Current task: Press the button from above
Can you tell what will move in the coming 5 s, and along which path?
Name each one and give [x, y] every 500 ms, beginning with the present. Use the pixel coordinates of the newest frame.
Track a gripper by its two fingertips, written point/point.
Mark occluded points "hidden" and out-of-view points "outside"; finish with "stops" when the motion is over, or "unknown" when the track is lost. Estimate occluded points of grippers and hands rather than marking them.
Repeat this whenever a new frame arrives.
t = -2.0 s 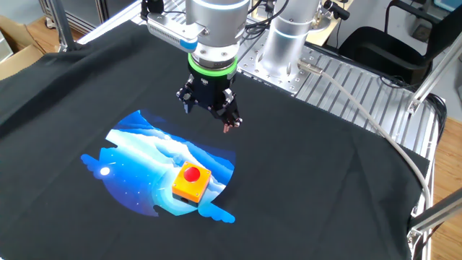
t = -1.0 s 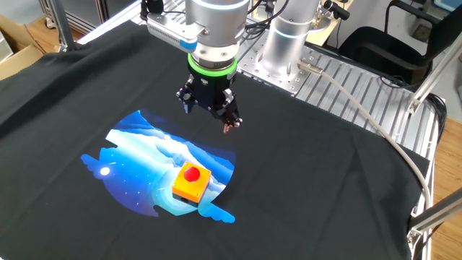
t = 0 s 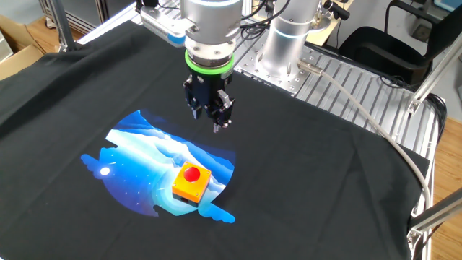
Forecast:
gripper: [212, 128]/[205, 122] [208, 125]/[208, 125] [208, 125]/[208, 125] [209, 126]/[207, 124] [213, 130]/[203, 120] [212, 129]/[204, 121] [208, 126]/[208, 126] [205, 131]/[205, 131] [200, 139]/[200, 139] [199, 147]/[199, 147] [197, 155]/[197, 155]

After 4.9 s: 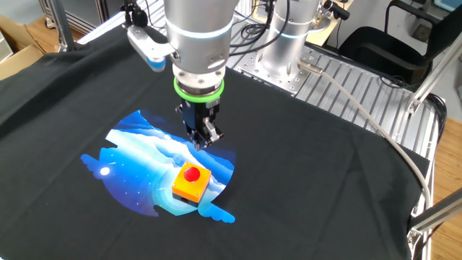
gripper: [199, 150]/[199, 150] [196, 157]/[196, 157] [196, 156]/[196, 156] [197, 156]/[197, 156] [197, 156]/[197, 156] [196, 157]/[196, 157] [197, 156]/[197, 156] [197, 155]/[197, 155] [196, 157]/[196, 157] [194, 161]/[194, 161] [193, 164]/[193, 164]

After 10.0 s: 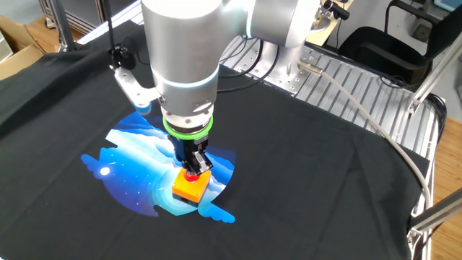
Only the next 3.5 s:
gripper: [191, 174]/[191, 174] [192, 176]/[192, 176] [191, 177]/[191, 177] [191, 179]/[191, 179] [192, 177]/[192, 177] [191, 167]/[191, 167] [191, 162]/[191, 162] [192, 161]/[192, 161]

